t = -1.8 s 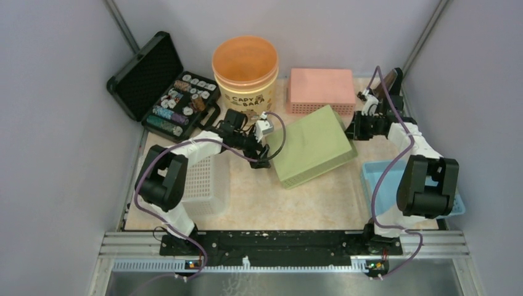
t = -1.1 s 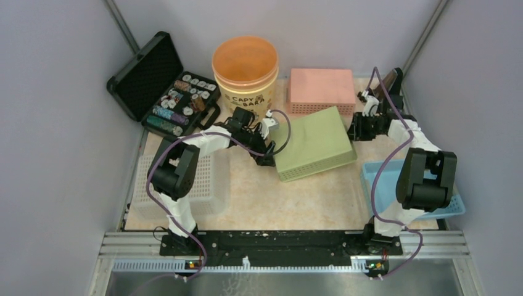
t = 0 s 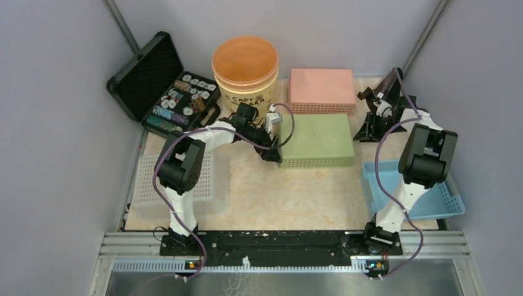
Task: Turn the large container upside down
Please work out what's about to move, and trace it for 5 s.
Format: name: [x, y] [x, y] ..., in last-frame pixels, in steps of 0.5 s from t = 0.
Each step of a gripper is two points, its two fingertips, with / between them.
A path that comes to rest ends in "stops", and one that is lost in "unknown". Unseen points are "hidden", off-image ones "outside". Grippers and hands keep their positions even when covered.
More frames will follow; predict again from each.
green plastic basket: [317, 141] [319, 140] [332, 141] [351, 141] [365, 141] [374, 140] [378, 142] [376, 142] [375, 141] [372, 137] [370, 135]
blue plastic basket: [411, 189] [411, 189] [411, 189] [411, 189] [411, 189] [411, 189] [411, 189] [412, 189] [411, 185] [408, 177] [398, 159]
robot's left gripper: [275, 150]/[282, 161] [281, 146]/[288, 154] [296, 144]/[303, 152] [315, 151]/[323, 158] [331, 146]/[339, 154] [339, 150]/[346, 158] [332, 144]/[340, 152] [295, 110]/[304, 122] [264, 116]/[274, 131] stops
robot's right gripper: [354, 139]/[359, 141] [361, 136]/[367, 138] [369, 117]/[376, 118] [375, 120]/[384, 121] [380, 139]/[390, 138] [385, 155]/[395, 153] [374, 183]/[383, 181] [366, 183]/[374, 180] [364, 186]/[370, 184] [366, 178]/[368, 177] [374, 156]/[377, 155]

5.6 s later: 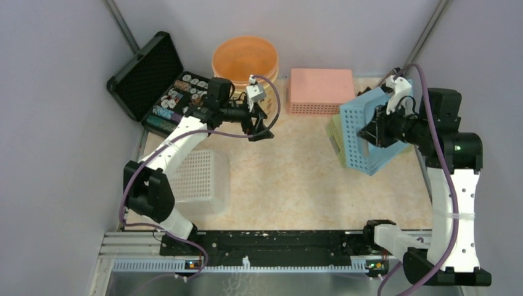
blue plastic basket: [380, 128] [336, 125] [308, 136] [300, 145] [300, 143] [302, 144] [306, 142] [307, 145] [308, 149] stops
robot's left gripper: [267, 118]/[274, 135] [263, 117]/[269, 137] [257, 111]/[264, 134] [259, 117]/[266, 137] [266, 130]/[272, 144] [273, 136]/[278, 144] [275, 132]/[279, 139] [279, 130]/[281, 137] [282, 131]/[284, 138] stops
robot's right gripper: [359, 132]/[361, 131] [336, 122]/[336, 122] [314, 125]/[314, 125] [304, 131]/[304, 132] [302, 125]/[302, 125] [299, 117]/[300, 119] [303, 115]/[305, 116] [302, 116]/[305, 118] [303, 124]/[305, 125] [295, 135]/[298, 135] [292, 133]/[296, 133]

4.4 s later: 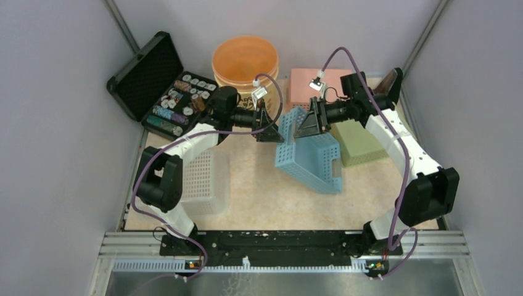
blue plastic basket: [309, 151] [310, 152] [311, 137] [295, 140] [287, 142] [293, 142] [308, 142] [310, 144] [307, 145] [304, 146] [300, 146]
robot's left gripper: [282, 132]/[284, 139] [283, 133]/[285, 140] [284, 133]/[285, 140] [275, 127]/[275, 142] [255, 122]/[257, 139] [242, 126]/[249, 140] [250, 138]/[256, 144] [264, 145]/[270, 153] [271, 150]/[277, 156] [268, 149]/[274, 155] [262, 149]/[268, 155]
robot's right gripper: [294, 135]/[297, 135] [293, 133]/[297, 133] [289, 137]/[290, 138] [290, 137]/[290, 137] [288, 136]/[288, 137] [299, 129]/[298, 130] [313, 122]/[313, 123] [328, 128]/[328, 129] [331, 138]/[331, 139] [332, 141]/[333, 143] [328, 145]/[329, 147]

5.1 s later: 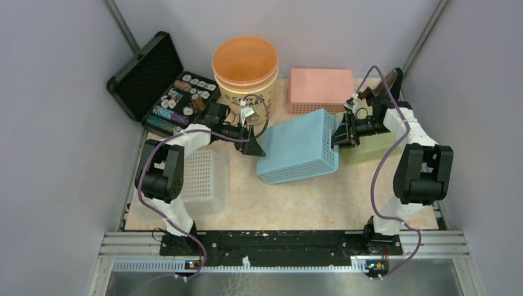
blue plastic basket: [298, 146] [292, 147] [287, 150] [282, 154] [281, 157] [280, 158] [280, 159] [279, 164] stops
robot's left gripper: [260, 149]/[266, 154] [251, 150]/[256, 155] [244, 150]/[249, 157] [241, 153]/[246, 160] stops
robot's right gripper: [326, 145]/[327, 147] [320, 145]/[321, 147] [314, 148]/[316, 149] [311, 153]/[313, 155] [310, 158]/[313, 159] [312, 160]/[316, 162] [312, 161]/[318, 162] [316, 162]/[323, 162] [329, 151]/[338, 149] [361, 164]/[362, 163] [355, 159]/[356, 159]

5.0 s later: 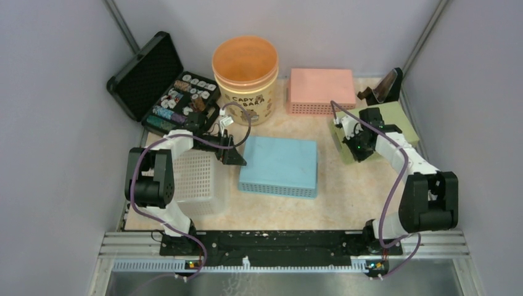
blue plastic basket: [279, 167] [279, 167] [292, 170] [306, 174] [312, 175] [312, 175] [311, 175] [310, 176] [311, 182] [311, 186] [312, 187]
robot's left gripper: [241, 157]/[246, 163] [241, 157]/[246, 163] [254, 164]/[258, 172] [269, 168]/[272, 178] [271, 165]/[274, 174] [268, 149]/[273, 158] [292, 132]/[296, 143] [306, 141]/[309, 151] [313, 157]/[314, 168] [315, 156]/[318, 167] [281, 135]/[283, 154]
robot's right gripper: [355, 159]/[355, 158] [347, 150]/[348, 150] [337, 145]/[340, 143] [333, 147]/[336, 144] [355, 157]/[358, 154] [367, 168]/[369, 166] [357, 154]/[360, 153] [352, 149]/[354, 148] [351, 150]/[354, 148] [351, 152]/[354, 151] [348, 156]/[358, 149]

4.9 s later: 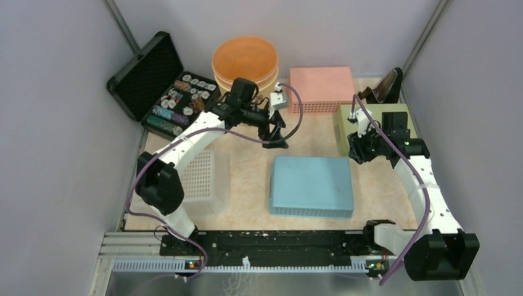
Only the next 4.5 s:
blue plastic basket: [311, 186] [314, 187] [323, 188] [337, 189] [352, 187] [366, 182] [379, 182] [386, 182] stops
robot's left gripper: [287, 127]/[289, 146] [268, 163]/[270, 181] [283, 177]/[283, 195] [295, 177]/[298, 195] [305, 176]/[310, 193] [319, 172]/[326, 187] [333, 170]/[339, 186] [341, 172]/[347, 188] stops
robot's right gripper: [350, 155]/[357, 149] [345, 155]/[357, 146] [360, 163]/[375, 151] [369, 193]/[383, 183] [381, 195]/[396, 190] [393, 188]/[408, 184] [404, 184]/[419, 181] [408, 185]/[424, 182] [411, 179]/[427, 177] [410, 173]/[424, 171]

